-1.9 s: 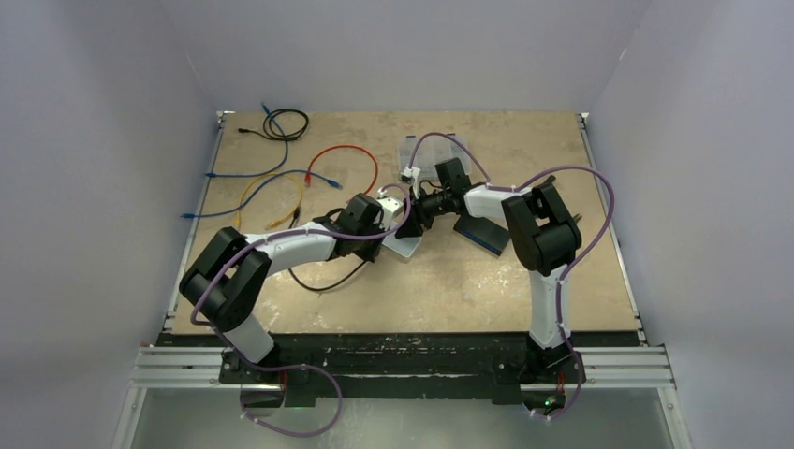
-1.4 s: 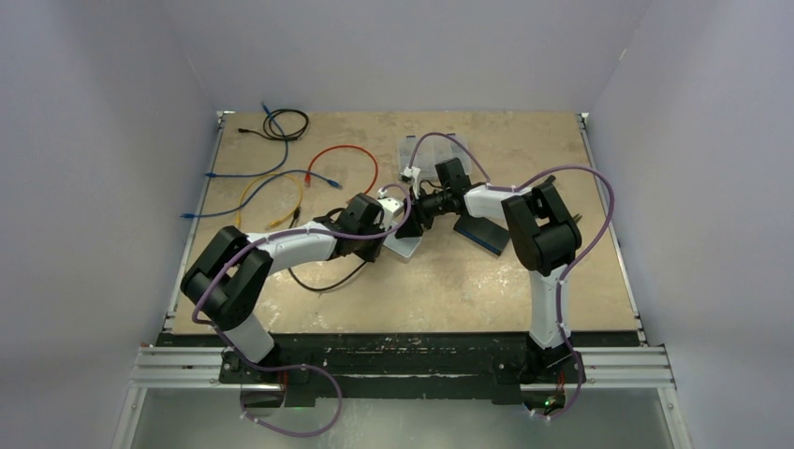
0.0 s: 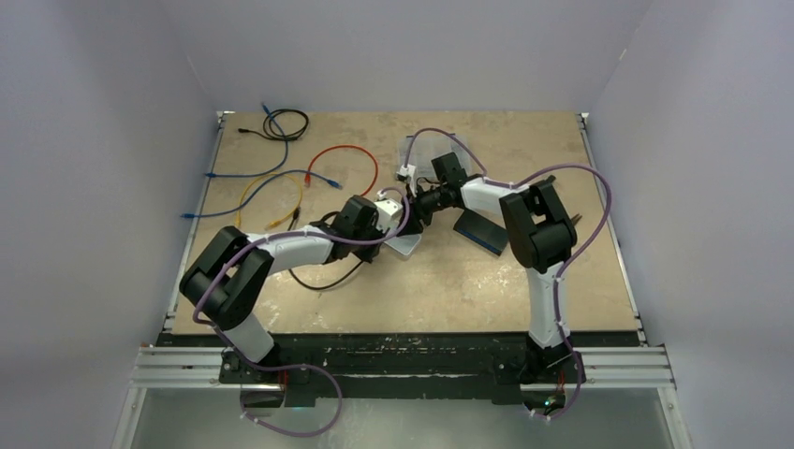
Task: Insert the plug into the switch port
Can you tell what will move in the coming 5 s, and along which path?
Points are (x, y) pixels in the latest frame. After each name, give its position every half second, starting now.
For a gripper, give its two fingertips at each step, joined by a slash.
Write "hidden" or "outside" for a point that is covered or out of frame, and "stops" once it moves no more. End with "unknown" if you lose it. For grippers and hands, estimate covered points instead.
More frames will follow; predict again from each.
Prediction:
red ethernet cable: (345, 167) (345, 167) (345, 167) (345, 167) (345, 167) (345, 167) (345, 167) (345, 167) (344, 174) (342, 186) (351, 194)
robot's left gripper: (375, 249)/(377, 251) (374, 248)/(376, 250) (375, 247)/(377, 249) (378, 245)/(380, 246) (383, 235)/(391, 241) (353, 209)/(378, 219) (336, 204)/(363, 209) (349, 190)/(368, 193) (359, 197)/(365, 199) (359, 212)/(364, 214) (379, 204)/(380, 204)
robot's right gripper: (395, 235)/(397, 227) (392, 236)/(393, 226) (391, 236)/(391, 226) (398, 234)/(400, 224) (421, 213)/(438, 200) (460, 182)/(493, 169) (512, 194)/(552, 191) (513, 201)/(553, 200) stops

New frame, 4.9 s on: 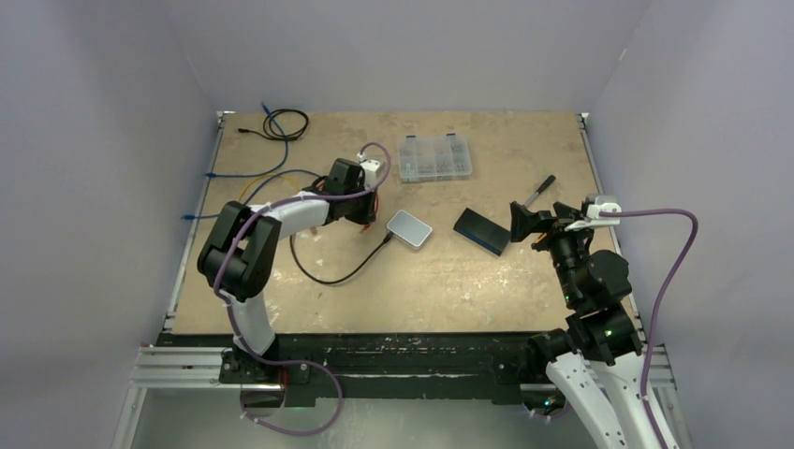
red ethernet cable: (344, 197) (373, 187) (399, 177) stops
blue ethernet cable: (263, 191) (282, 190) (299, 189) (299, 190) (299, 190) (300, 187) (300, 187) (296, 185) (269, 178) (259, 179) (257, 183)
robot's left gripper: (373, 218)/(374, 218) (403, 146)/(404, 147) (372, 161)/(382, 163) (348, 189)/(360, 187) (346, 184)/(358, 179) (352, 178)/(356, 176) (351, 175)/(358, 170) (356, 172)/(357, 171) (316, 143)/(317, 142) (302, 177)/(310, 172) (317, 202)/(330, 199)
robot's right gripper: (514, 201)/(553, 200) (513, 201)/(552, 200) (504, 203)/(543, 199) (501, 204)/(540, 199) (498, 205)/(536, 199) (498, 205)/(536, 199) (497, 205)/(535, 200) (497, 206)/(535, 200) (497, 206)/(535, 200) (479, 206)/(514, 199) (432, 217)/(463, 212)

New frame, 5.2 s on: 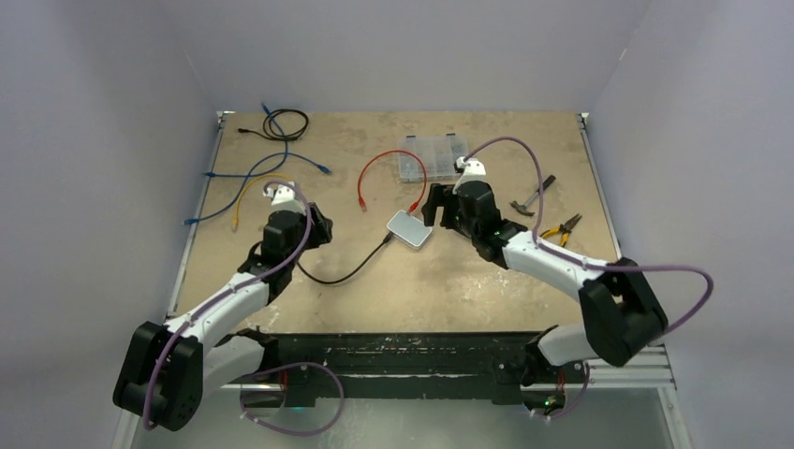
red ethernet cable: (395, 175) (382, 177) (370, 179) (383, 180) (391, 190) (386, 210) (385, 215) stops
robot's left gripper: (313, 225)/(329, 221) (314, 236)/(335, 233) (317, 236)/(338, 235) (329, 229)/(351, 235) (367, 223)/(392, 244) (377, 207)/(400, 242) (383, 234)/(388, 271) (398, 248)/(394, 278) (396, 256)/(393, 268) (391, 257)/(389, 266) (390, 251)/(390, 255)
robot's right gripper: (424, 207)/(453, 206) (407, 196)/(426, 199) (407, 192)/(407, 192) (413, 163)/(413, 163) (427, 186)/(427, 186) (422, 202)/(422, 202) (422, 206)/(422, 206) stops

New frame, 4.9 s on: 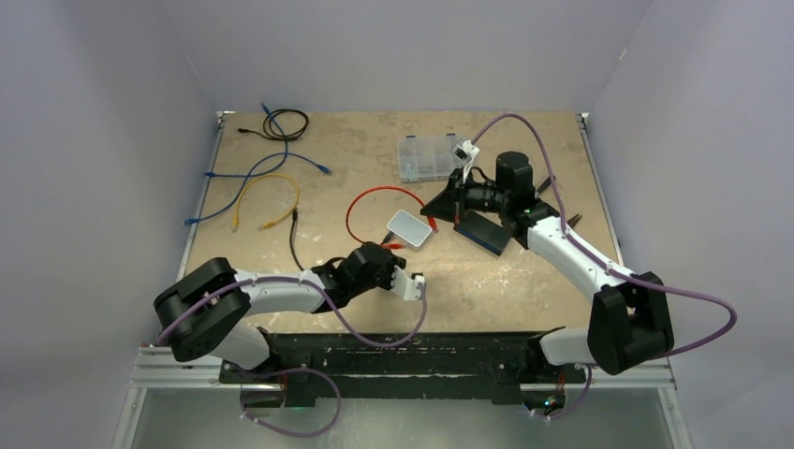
red ethernet cable: (383, 215) (391, 229) (408, 231) (422, 228) (421, 236) (421, 236) (418, 233) (411, 225) (344, 179) (320, 216) (334, 240)
robot's left gripper: (390, 251)/(389, 257) (391, 254)/(391, 255) (388, 235)/(388, 236) (383, 241)/(388, 252) (397, 250)/(395, 268) (396, 260)/(389, 275) (402, 275)/(402, 277) (404, 274)/(403, 276) (382, 201)/(383, 202) (350, 215)/(352, 216) (372, 254)/(374, 255)
robot's right gripper: (422, 209)/(422, 209) (422, 209)/(422, 209) (418, 211)/(431, 199) (425, 200)/(444, 191) (429, 198)/(449, 191) (429, 199)/(448, 192) (428, 200)/(448, 193) (430, 203)/(450, 196) (434, 198)/(455, 190) (430, 207)/(450, 201) (423, 216)/(442, 211)

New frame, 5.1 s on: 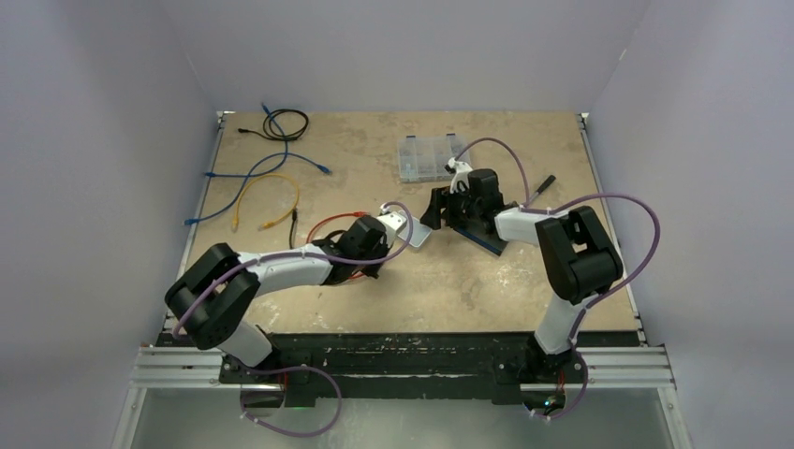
robot's right gripper: (422, 219)/(440, 214) (417, 221)/(432, 217) (408, 235)/(418, 231) (406, 227)/(417, 223) (402, 228)/(412, 224) stops

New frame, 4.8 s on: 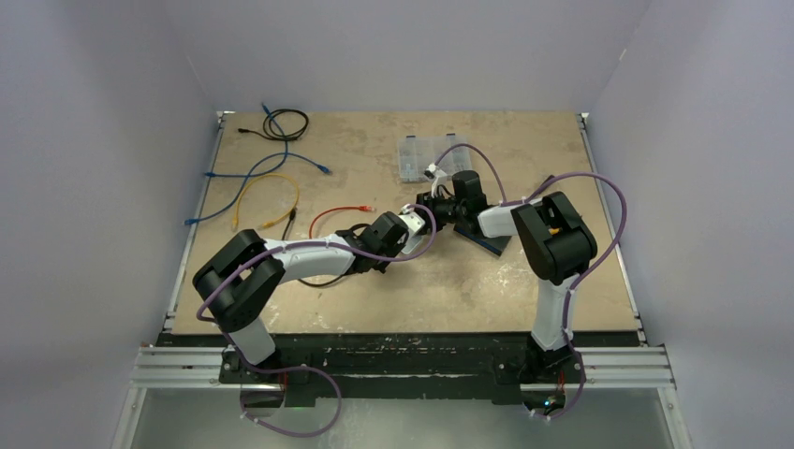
small white network switch: (404, 237) (402, 235) (398, 233) (392, 230) (388, 229) (388, 229) (389, 230) (391, 234) (394, 241) stops
red ethernet cable: (340, 231) (340, 231) (339, 231) (336, 232) (332, 232) (332, 232) (333, 232) (333, 235) (335, 242) stops
robot's right gripper: (401, 230)/(409, 226) (399, 230)/(407, 226) (397, 229)/(403, 226) (393, 229)/(398, 225) (388, 230)/(393, 225) (387, 230)/(390, 225) (386, 229)/(390, 224) (392, 232)/(398, 227) (394, 238)/(399, 234) stops

